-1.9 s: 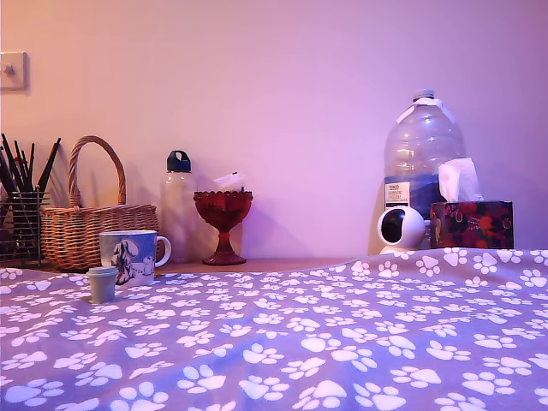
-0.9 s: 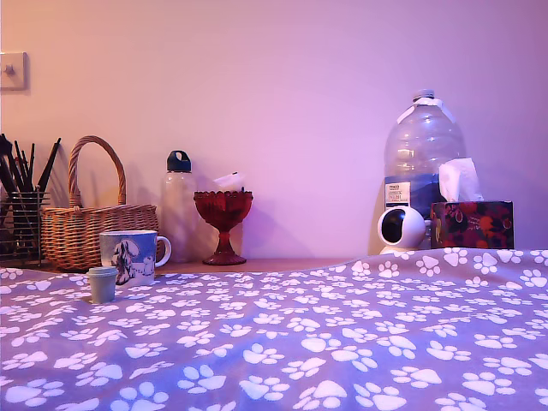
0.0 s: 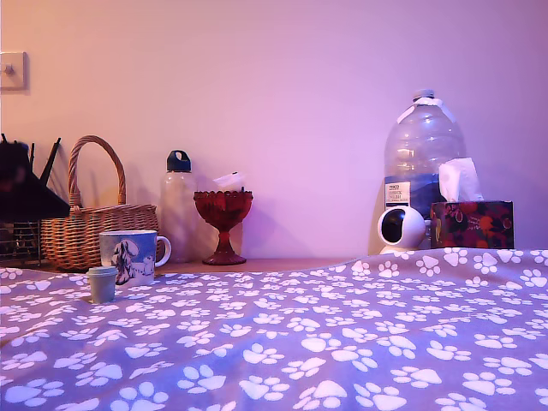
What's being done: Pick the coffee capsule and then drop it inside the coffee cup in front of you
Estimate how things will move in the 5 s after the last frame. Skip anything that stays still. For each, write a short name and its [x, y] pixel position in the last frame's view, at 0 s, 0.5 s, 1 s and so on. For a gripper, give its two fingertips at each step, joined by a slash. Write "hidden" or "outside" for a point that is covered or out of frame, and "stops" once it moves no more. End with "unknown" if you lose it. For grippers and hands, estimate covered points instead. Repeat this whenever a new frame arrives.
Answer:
pale green coffee capsule: [103, 284] [103, 284] [103, 284] [103, 284] [104, 271] [105, 254] [106, 238] [113, 205] [121, 168] [122, 173] [122, 189]
gripper: [18, 213]/[63, 208] [32, 249]/[76, 247] [71, 260]/[111, 258] [83, 277]/[121, 276] [93, 282]/[129, 281] [104, 283]/[122, 282] [105, 251]/[123, 250] [105, 211]/[123, 210] [124, 166]/[140, 164] [128, 145]/[144, 143] [129, 187]/[145, 185]

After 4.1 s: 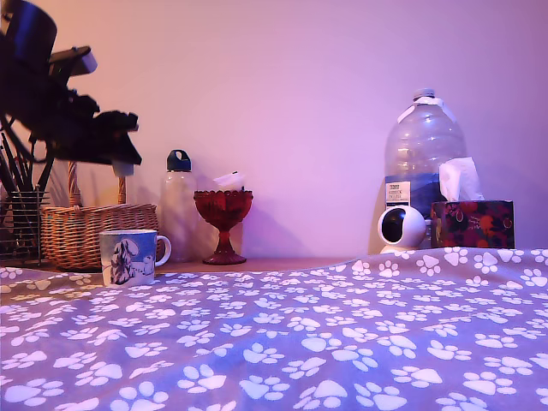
pale green coffee capsule: [122, 160] [122, 176] [122, 193] [122, 205] hidden hidden hidden hidden hidden hidden hidden
black coffee capsule: hidden hidden hidden hidden hidden hidden hidden [293, 302] [281, 297] stops
gripper: [124, 162]/[140, 160] [129, 156]/[145, 154] [129, 183]/[145, 182] [121, 213]/[137, 211] [120, 213]/[136, 212] [116, 211]/[144, 208] [127, 219]/[137, 218] [122, 194]/[123, 194] [104, 160]/[104, 160] [79, 121]/[79, 121] [84, 108]/[84, 108]

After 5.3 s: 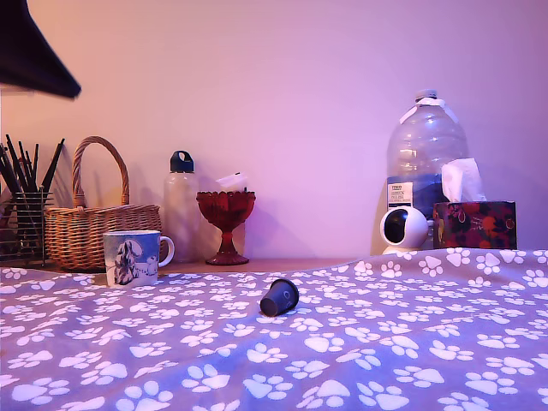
gripper: [74, 95]/[74, 94] [90, 65]/[90, 65] [133, 115]/[139, 110] [157, 87]/[185, 68] [153, 127]/[191, 110] [181, 176]/[220, 167] [197, 222]/[237, 219] [233, 238]/[272, 234] [257, 257]/[296, 253] [267, 287]/[306, 285] [263, 298]/[297, 297]

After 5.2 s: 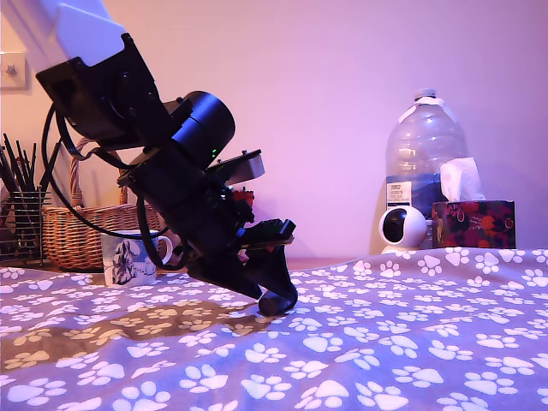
black coffee capsule: [279, 297] [274, 296] [270, 249] [235, 214] [189, 192] [152, 196] [127, 194] [109, 186] [119, 164] [124, 177] [128, 191]
gripper: [263, 297]/[294, 297] [266, 301]/[284, 301] [263, 276]/[279, 275] [225, 221]/[240, 218] [182, 196]/[197, 193] [136, 203]/[152, 201] [99, 200]/[115, 198] [98, 193]/[115, 192] [112, 160]/[127, 159] [121, 164]/[136, 163] [122, 180]/[136, 180]

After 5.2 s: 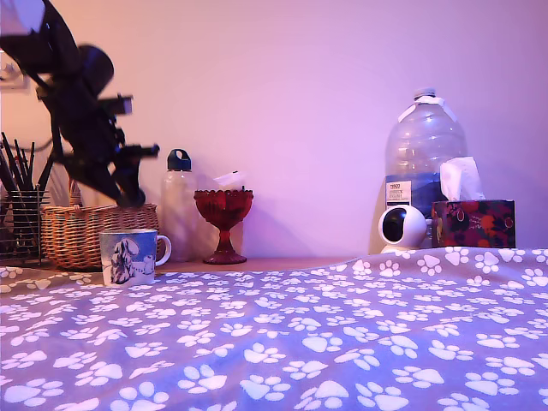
black coffee capsule: [130, 196] [127, 222] [127, 224] hidden hidden hidden hidden hidden hidden hidden hidden
gripper: [125, 200]/[139, 200] [121, 226]/[135, 225] [121, 228]/[136, 226] [120, 228]/[144, 226] [121, 223]/[143, 221] [156, 165]/[157, 165] [155, 159]/[155, 159] [81, 178]/[82, 178] [25, 191]/[25, 191] outside outside

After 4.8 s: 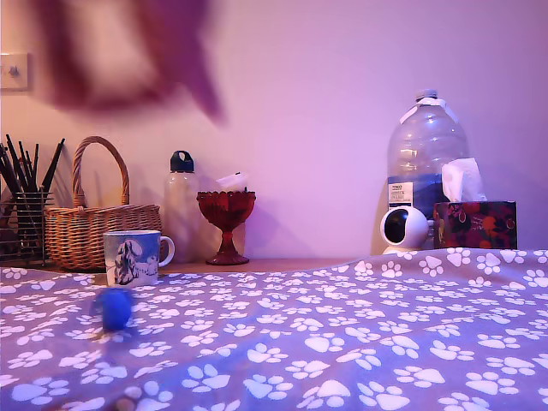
blue coffee capsule: [114, 308] [91, 292] [84, 287] stops
gripper: outside outside outside [27, 158]/[66, 133] [26, 174]/[77, 145] [67, 185]/[116, 167] [73, 228]/[123, 215] [47, 254]/[98, 243] [63, 276]/[111, 265] [65, 293]/[112, 282] [73, 295]/[104, 288]

